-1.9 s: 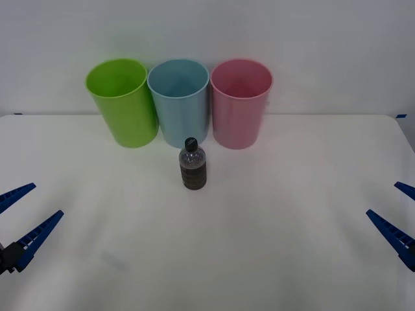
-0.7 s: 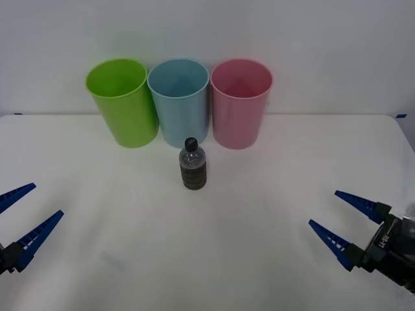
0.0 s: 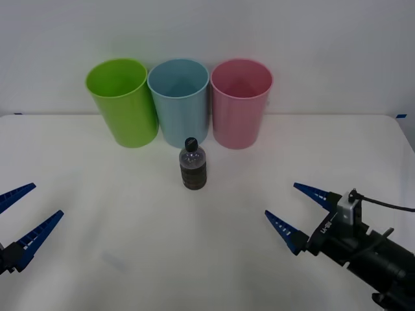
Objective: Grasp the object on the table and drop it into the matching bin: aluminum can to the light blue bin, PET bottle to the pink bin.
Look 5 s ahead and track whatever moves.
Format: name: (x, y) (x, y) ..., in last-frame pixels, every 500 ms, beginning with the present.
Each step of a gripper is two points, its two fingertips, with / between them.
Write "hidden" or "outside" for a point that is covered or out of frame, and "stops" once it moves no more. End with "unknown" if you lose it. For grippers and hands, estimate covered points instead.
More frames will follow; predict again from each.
robot's right gripper: (270, 211)/(296, 186) (241, 205)/(269, 181) (218, 198)/(249, 175) (204, 194)/(234, 171) (188, 186)/(218, 165) (181, 179)/(211, 159) (177, 174)/(207, 155) (172, 170)/(202, 152) (172, 171)/(202, 152) (178, 167)/(195, 156) (185, 163)/(192, 159)

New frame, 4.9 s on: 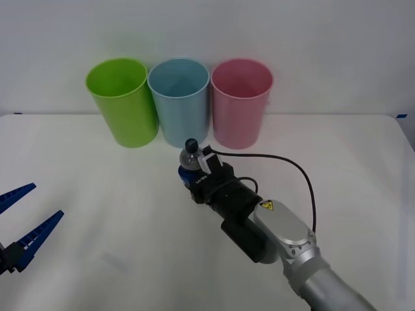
plastic bottle with black cap: (193, 167) (202, 163) (219, 160) (235, 148) (249, 125) (259, 93) (268, 62) (264, 44) (252, 37) (247, 36) (247, 37)
robot's right gripper: (184, 164)/(191, 159) (192, 160)/(199, 155) (208, 157)/(216, 152) (222, 145)/(230, 140) (236, 125)/(244, 120) (245, 90)/(253, 85) (253, 59)/(261, 55) (251, 41)/(259, 37) (238, 33)/(246, 31) (234, 33)/(242, 30) (234, 35)/(242, 32)

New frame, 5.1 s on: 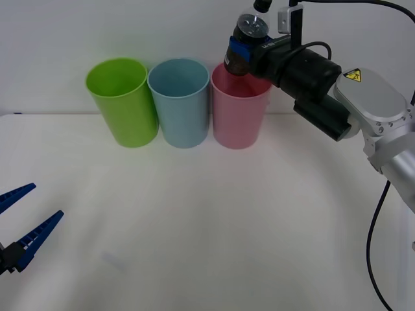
plastic bottle with black cap: (247, 38) (239, 91) (235, 106) (233, 111) stops
robot's right gripper: (234, 35)/(242, 32) (224, 39)/(253, 29) (225, 39)/(259, 28) (237, 53)/(270, 38) (259, 79)/(291, 61) (281, 119)/(310, 97) (292, 160)/(321, 132) (300, 202)/(326, 170) (310, 228)/(335, 194) (322, 241)/(350, 209) (325, 246)/(354, 215)

